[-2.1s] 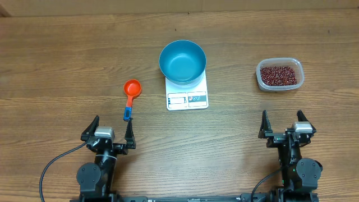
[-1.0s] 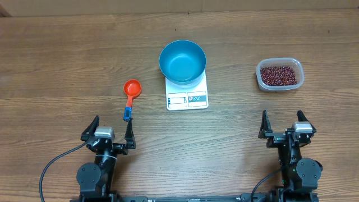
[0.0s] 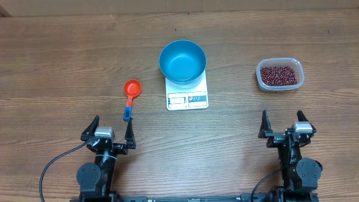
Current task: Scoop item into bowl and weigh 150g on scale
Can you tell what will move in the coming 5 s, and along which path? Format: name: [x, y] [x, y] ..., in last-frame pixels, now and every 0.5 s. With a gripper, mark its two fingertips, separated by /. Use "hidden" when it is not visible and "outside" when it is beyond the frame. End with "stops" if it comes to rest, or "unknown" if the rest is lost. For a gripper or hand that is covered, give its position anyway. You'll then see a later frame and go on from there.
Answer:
robot's left gripper: [100, 117]/[130, 119] [100, 117]/[130, 119] [99, 117]/[129, 119] [97, 117]/[128, 119] [78, 102]/[117, 107] [79, 74]/[115, 80] [96, 80]/[125, 83] [105, 91]/[131, 92] [107, 95]/[132, 96] [108, 91]/[132, 92] [108, 87]/[132, 89]

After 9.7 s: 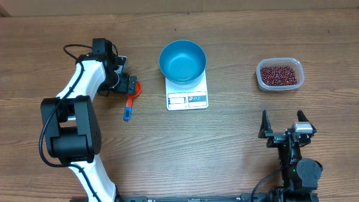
red measuring scoop with blue handle: [131, 97] [131, 97] [131, 97] [131, 97] [130, 97] [127, 97] [125, 98] [126, 100] [127, 93] [137, 97] [146, 102]
robot's left gripper: [111, 88]/[134, 90] [111, 90]/[135, 92] [112, 90]/[135, 92] [112, 90]/[135, 92] [112, 90]/[135, 92] [115, 90]/[131, 92] [124, 90]/[124, 90] [124, 93]/[125, 93] [117, 90]/[117, 90] [115, 101]/[115, 101] [126, 106]/[126, 106]

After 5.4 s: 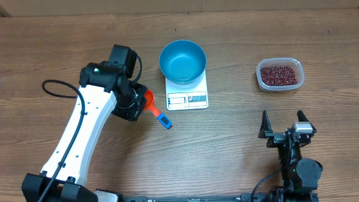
red measuring scoop with blue handle: [153, 105] [154, 104] [154, 103] [158, 98] [162, 94] [179, 87] [187, 81] [187, 81] [187, 81] [196, 81] [215, 82]
robot's left gripper: [141, 110]/[141, 109] [141, 109]/[141, 109] [143, 107]/[143, 106] [144, 103]/[144, 102] [153, 101]/[153, 101] [178, 88]/[178, 88] [178, 88]/[178, 88] [178, 88]/[178, 88] [179, 94]/[178, 84] [178, 105]/[181, 75] [164, 88]/[180, 76]
robot's right gripper: [266, 111]/[297, 111] [247, 118]/[277, 105] [245, 125]/[265, 108] [236, 97]/[245, 83] [226, 87]/[224, 92] [209, 84]/[209, 89] [197, 87]/[198, 88] [196, 86]/[198, 85] [198, 84]/[198, 84] [205, 84]/[205, 84] [230, 89]/[230, 89]

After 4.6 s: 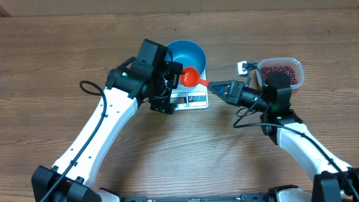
red measuring scoop with blue handle: [200, 81] [218, 83] [231, 84] [234, 84] stops
robot's left gripper: [176, 104]/[182, 74] [168, 84]/[177, 80] [172, 85]/[172, 85] [178, 91]/[178, 91] [180, 96]/[180, 96] [192, 95]/[192, 95] [192, 98]/[192, 98] [190, 93]/[190, 93] [189, 94]/[189, 94] stops
robot's right gripper: [211, 84]/[211, 84] [233, 90]/[233, 90] [239, 90]/[239, 90] [241, 90]/[241, 90] stops

